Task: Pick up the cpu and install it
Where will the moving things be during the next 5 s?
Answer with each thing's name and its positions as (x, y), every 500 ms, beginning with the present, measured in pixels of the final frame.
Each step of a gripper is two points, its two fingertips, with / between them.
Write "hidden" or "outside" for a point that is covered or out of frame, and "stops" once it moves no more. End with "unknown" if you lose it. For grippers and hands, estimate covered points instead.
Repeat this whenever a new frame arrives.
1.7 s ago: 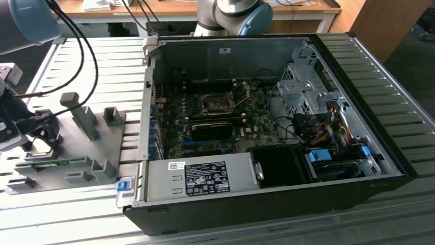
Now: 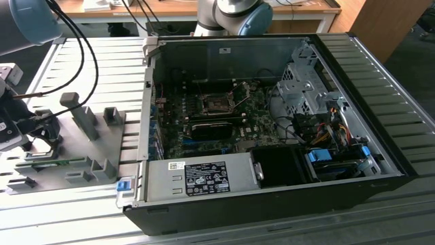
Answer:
square CPU chip: (39, 154) (39, 154) (39, 154) (39, 153) (37, 152) (36, 150) (33, 147) (31, 146) (29, 144) stops
gripper: (60, 153)/(38, 155) (60, 153)/(37, 155) (60, 152)/(37, 155) (60, 152)/(37, 155) (58, 152)/(39, 155) (55, 150)/(35, 152) (53, 148)/(33, 150) (52, 146)/(31, 149) (50, 145)/(30, 147) stops

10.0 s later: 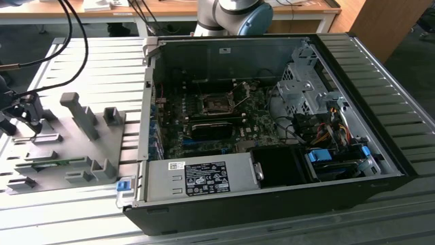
square CPU chip: (22, 138) (22, 138) (21, 137) (21, 136) (20, 135) (20, 135) (19, 134) (18, 133) stops
gripper: (44, 139)/(22, 141) (43, 138)/(22, 141) (43, 138)/(21, 140) (42, 137)/(20, 140) (42, 137)/(20, 139) (41, 136)/(19, 139) (40, 136)/(18, 138) (40, 135)/(17, 137) stops

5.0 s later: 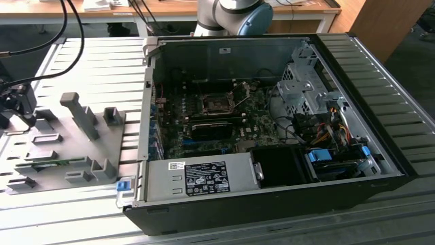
square CPU chip: (16, 131) (15, 131) (14, 130) (13, 129) (12, 129) (11, 128) (11, 127) (10, 126) (9, 125) stops
gripper: (38, 133)/(15, 135) (37, 132)/(15, 135) (36, 132)/(14, 134) (36, 131)/(13, 134) (35, 130)/(12, 133) (34, 129)/(11, 132) (33, 129)/(10, 131) (32, 128)/(9, 131) stops

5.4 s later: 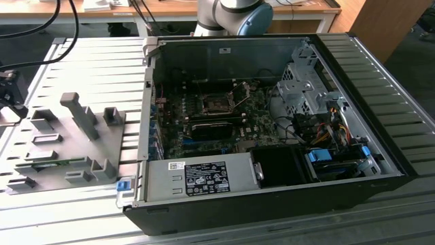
gripper: (29, 125)/(6, 128) (29, 125)/(5, 127) (28, 124)/(4, 126) (27, 123)/(3, 126) (26, 122)/(2, 125) (26, 122)/(2, 124) (25, 121)/(1, 123) (24, 120)/outside (23, 120)/outside (22, 118)/outside (20, 116)/outside

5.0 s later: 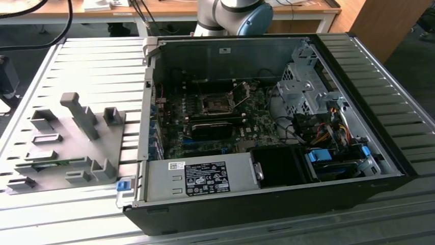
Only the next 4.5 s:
gripper: (20, 116)/outside (18, 115)/outside (17, 113)/outside (15, 112)/outside (14, 111)/outside (13, 110)/outside (12, 109)/outside (10, 107)/outside (6, 103)/outside (1, 98)/outside

